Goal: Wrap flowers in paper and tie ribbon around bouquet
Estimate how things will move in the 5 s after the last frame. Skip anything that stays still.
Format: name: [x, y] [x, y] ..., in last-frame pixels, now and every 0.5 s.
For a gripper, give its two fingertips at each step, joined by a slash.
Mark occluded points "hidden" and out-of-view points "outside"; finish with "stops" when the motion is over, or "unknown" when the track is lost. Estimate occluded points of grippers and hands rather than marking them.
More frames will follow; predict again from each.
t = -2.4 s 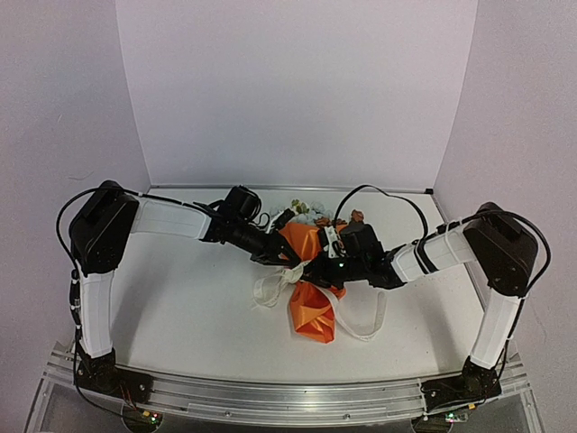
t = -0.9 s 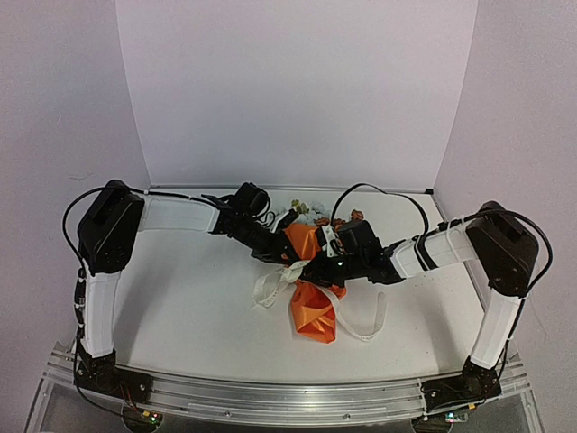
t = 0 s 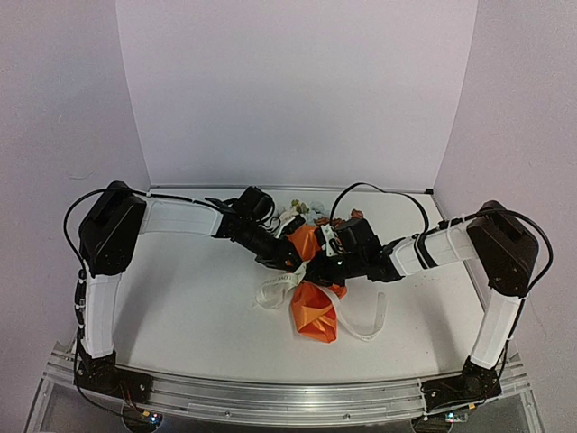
left gripper: [303, 264]/[298, 271] [302, 264]/[297, 271] [300, 262]/[296, 270] [298, 260]/[293, 267] [297, 259]/[292, 265] [298, 258]/[292, 263] [304, 257]/[298, 262] [306, 254]/[301, 259] [308, 251]/[305, 255] [308, 250]/[306, 254] [304, 249]/[301, 252]
right gripper: [305, 270]/[303, 278] [305, 268]/[303, 277] [304, 266]/[302, 275] [301, 265]/[302, 271] [303, 266]/[305, 271] [307, 271]/[309, 276] [293, 288]/[296, 294] [288, 285]/[292, 292] [290, 279]/[294, 285] stops

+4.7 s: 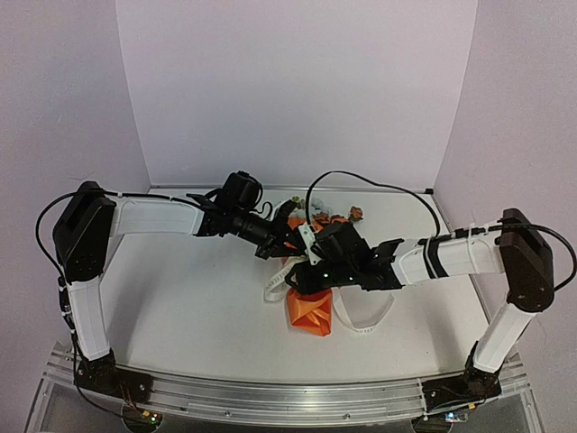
orange-wrapped flower bouquet: [314, 269] [313, 269] [314, 274] [316, 274] [322, 275] [327, 275] [332, 275] [333, 275] [333, 275] [331, 274] [328, 273]
cream printed ribbon: [320, 292] [320, 292] [326, 294] [334, 299] [337, 299] [340, 300] stops
left gripper: [308, 251]/[306, 254] [301, 248]/[299, 251] [294, 248]/[292, 251] [297, 263]/[295, 266] [300, 267]/[298, 270] [304, 271]/[302, 274] [308, 275]/[306, 278] [309, 277]/[307, 280] [309, 278]/[307, 281] [305, 280]/[303, 283] [297, 282]/[295, 285]
right gripper: [285, 279]/[289, 285] [293, 274]/[295, 279] [317, 281]/[319, 284] [333, 287]/[334, 290] [343, 287]/[345, 291] [352, 287]/[356, 292] [362, 288]/[367, 292] [343, 300]/[348, 306] [330, 310]/[334, 316] [343, 303]/[347, 307] [362, 288]/[366, 292]

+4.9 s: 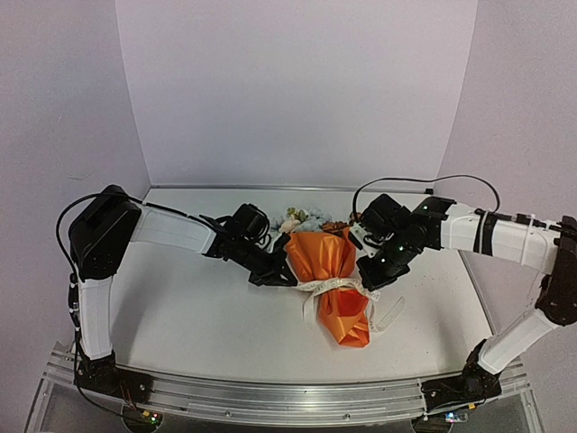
orange-wrapped flower bouquet: [329, 273] [324, 273] [306, 274] stops
cream printed ribbon: [344, 299] [339, 299] [322, 298] [320, 295] [317, 293] [313, 292] [312, 290] [314, 287] stops
left gripper: [298, 283]/[296, 286] [292, 278]/[291, 281] [275, 268]/[273, 271] [261, 269]/[259, 272] [255, 270]/[253, 273] [246, 268]/[244, 271] [241, 267]/[240, 269] [246, 255]/[244, 258] [252, 244]/[250, 247] stops
right gripper: [365, 287]/[371, 290] [346, 293]/[349, 297] [327, 292]/[330, 296] [349, 282]/[351, 285] [366, 289]/[368, 292] [371, 291]/[374, 296] [368, 287]/[373, 294] [359, 273]/[364, 278] [349, 269]/[354, 273] [334, 281]/[338, 285] [319, 296]/[323, 300]

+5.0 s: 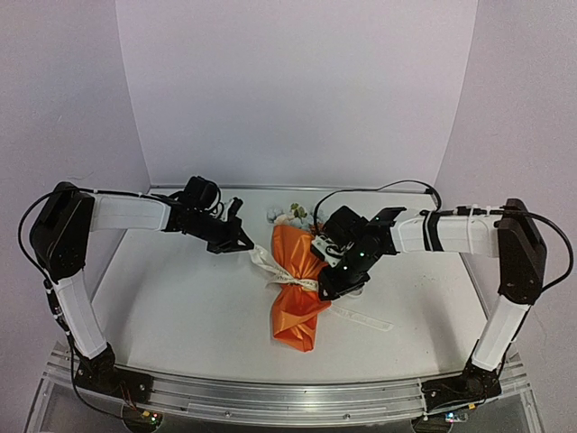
left gripper: [255, 246]/[253, 249] [257, 241]/[255, 244] [261, 240]/[259, 242] [264, 238]/[262, 241] [263, 241]/[262, 243] [261, 244]/[259, 247] [259, 247]/[256, 250] [258, 247]/[245, 254] [258, 259]/[247, 274] [262, 270]/[258, 284] [271, 271]/[269, 280]
right gripper: [319, 296]/[323, 300] [321, 290]/[325, 293] [327, 296]/[332, 299] [334, 301]/[338, 305] [337, 300]/[344, 307] [339, 296]/[351, 308] [341, 293]/[357, 308] [344, 297]/[357, 308] [342, 296]/[354, 303] [339, 291]/[351, 298] [336, 287]/[349, 293]

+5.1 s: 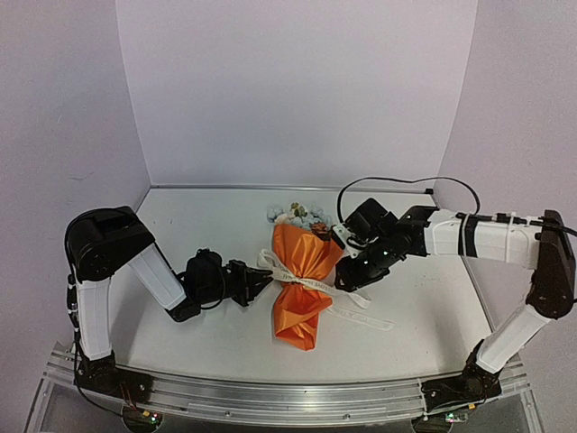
cream printed ribbon: [316, 290] [316, 291] [317, 292] [313, 292] [306, 292] [300, 292] stops
left gripper: [273, 272]/[272, 279] [269, 274]/[268, 279] [265, 276]/[265, 280] [250, 280]/[249, 283] [227, 290]/[226, 292] [222, 291]/[219, 294] [239, 277]/[232, 281] [256, 263]/[244, 268] [260, 262]/[248, 267] [261, 263]/[251, 267] [262, 264]/[254, 268]
right gripper: [335, 286]/[349, 292] [317, 284]/[328, 290] [299, 283]/[306, 287] [293, 282]/[299, 286] [293, 282]/[299, 286] [302, 285]/[308, 289] [324, 291]/[331, 297] [347, 298]/[353, 305] [344, 297]/[350, 306] [337, 295]/[343, 307] [331, 293]/[337, 307]

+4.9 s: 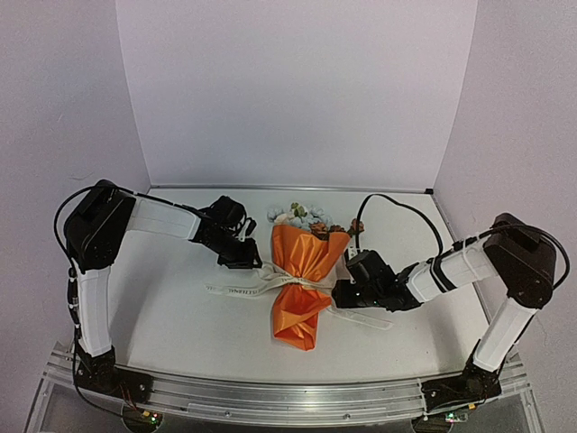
orange-wrapped flower bouquet: [303, 272] [302, 272] [300, 272] [298, 270] [296, 269] [295, 269] [296, 271] [295, 274] [295, 276] [295, 279] [295, 282]
cream printed ribbon: [297, 291] [296, 291] [294, 291] [291, 287] [288, 283] [286, 281] [286, 281] [286, 283] [287, 285] [287, 289] [287, 292]
left gripper: [262, 263]/[254, 268] [259, 264]/[256, 268] [257, 264]/[254, 267] [244, 266]/[242, 268] [230, 267]/[228, 270] [221, 268]/[219, 271] [217, 269]/[216, 272] [216, 272]/[214, 275] [215, 274]/[212, 277] [215, 276]/[208, 281] [215, 277]/[203, 284]
right gripper: [332, 293]/[337, 308] [327, 290]/[335, 307] [331, 288]/[336, 304] [337, 288]/[342, 303] [344, 288]/[349, 301] [350, 289]/[353, 300] [355, 289]/[357, 298] [357, 290]/[360, 299] [359, 290]/[363, 301] [361, 296]/[366, 306] [363, 301]/[370, 311]

